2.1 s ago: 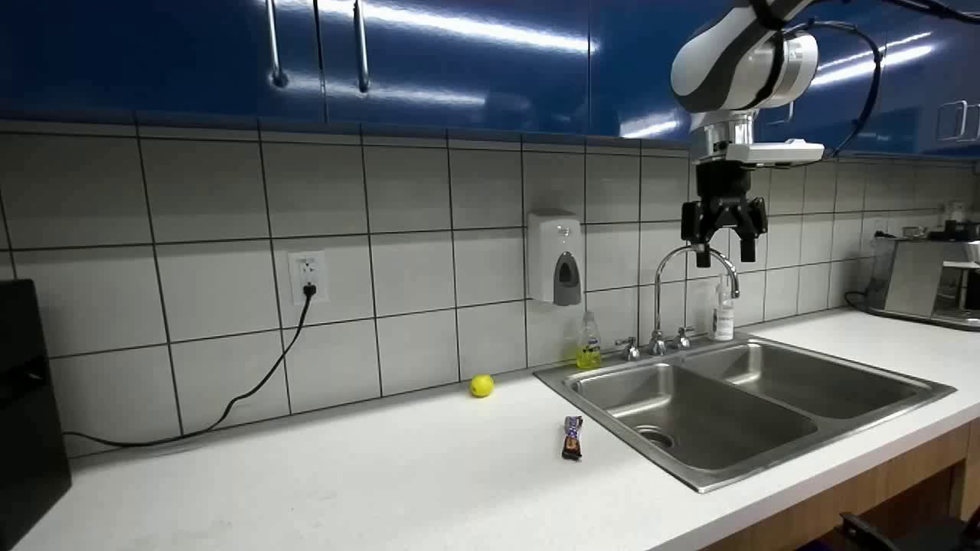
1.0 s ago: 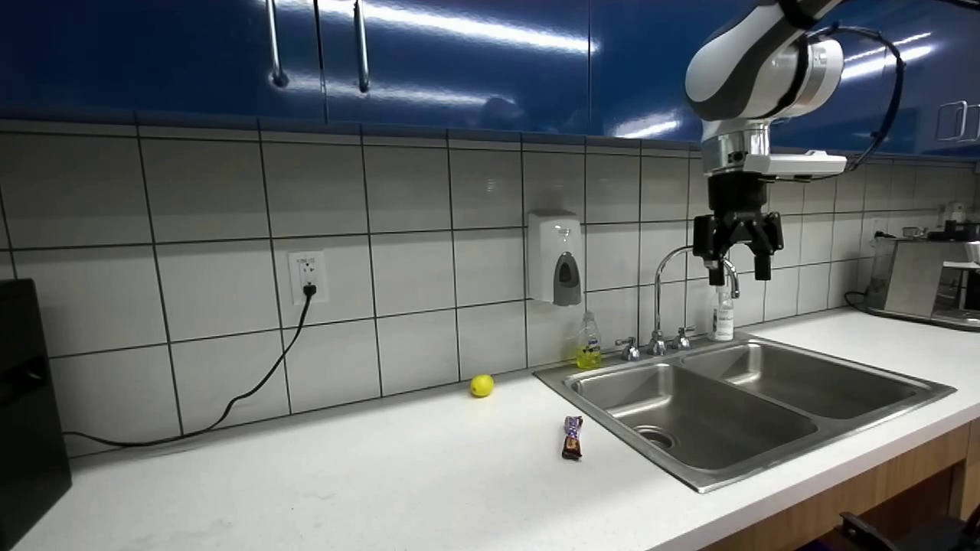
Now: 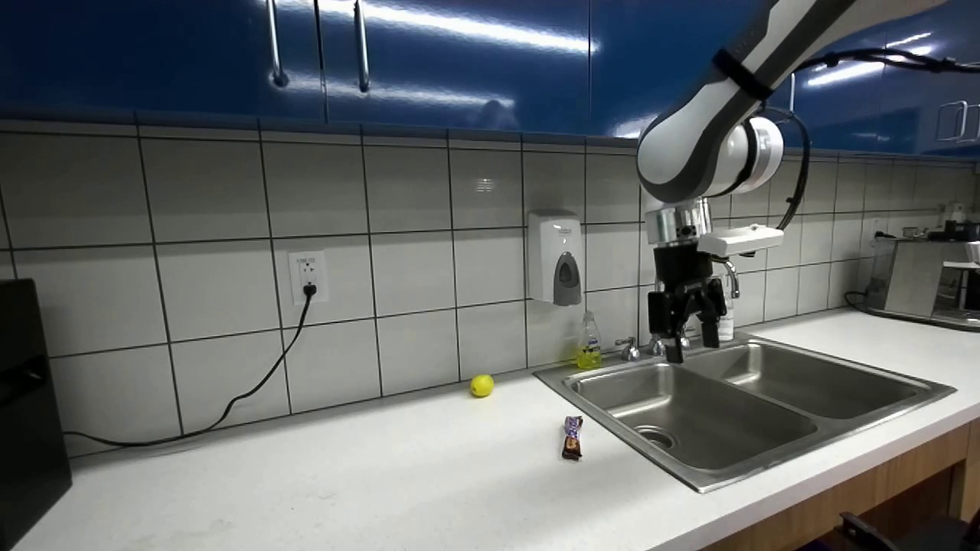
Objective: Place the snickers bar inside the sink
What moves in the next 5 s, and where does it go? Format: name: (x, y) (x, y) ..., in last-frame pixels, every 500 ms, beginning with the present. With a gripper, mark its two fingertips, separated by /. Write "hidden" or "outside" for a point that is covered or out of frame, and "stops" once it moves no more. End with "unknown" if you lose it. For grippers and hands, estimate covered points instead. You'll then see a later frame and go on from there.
gripper: (708, 347)/(678, 362) (674, 372)/(645, 389) (635, 385)/(606, 401) (609, 397)/(580, 412) (601, 404)/(572, 419) (602, 406)/(571, 421) (602, 413)/(563, 421) (599, 420)/(556, 424) (594, 423)/(551, 427) (597, 426)/(553, 430) (588, 432)/(560, 434)

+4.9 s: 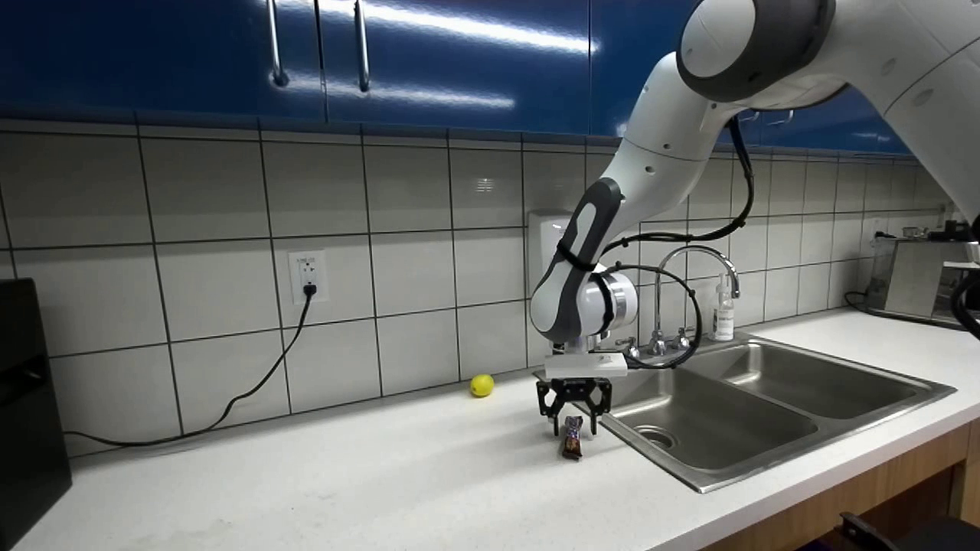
snickers bar: (573, 438) (576, 438) (575, 425) (574, 411) (607, 398) (642, 386) (679, 382) (700, 405) (707, 426) (709, 442) (707, 448)
gripper: (592, 431)/(557, 433) (579, 435)/(568, 436) (576, 432)/(569, 433) (574, 411)/(567, 411) (588, 396)/(580, 396) (636, 382)/(629, 383) (684, 380)/(676, 380) (704, 404)/(696, 404) (709, 424)/(702, 424) (711, 441)/(704, 442) (709, 448)/(702, 448)

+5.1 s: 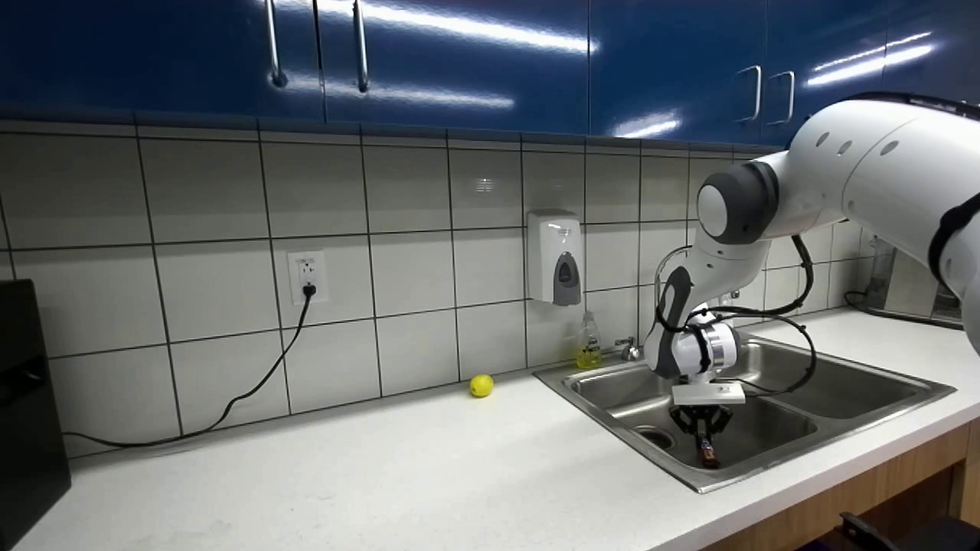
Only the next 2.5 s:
gripper: (710, 447)/(700, 447) (718, 438)/(686, 440) (707, 414)/(672, 419) (685, 391)/(655, 400) (697, 389)/(668, 399) (722, 397)/(694, 409)

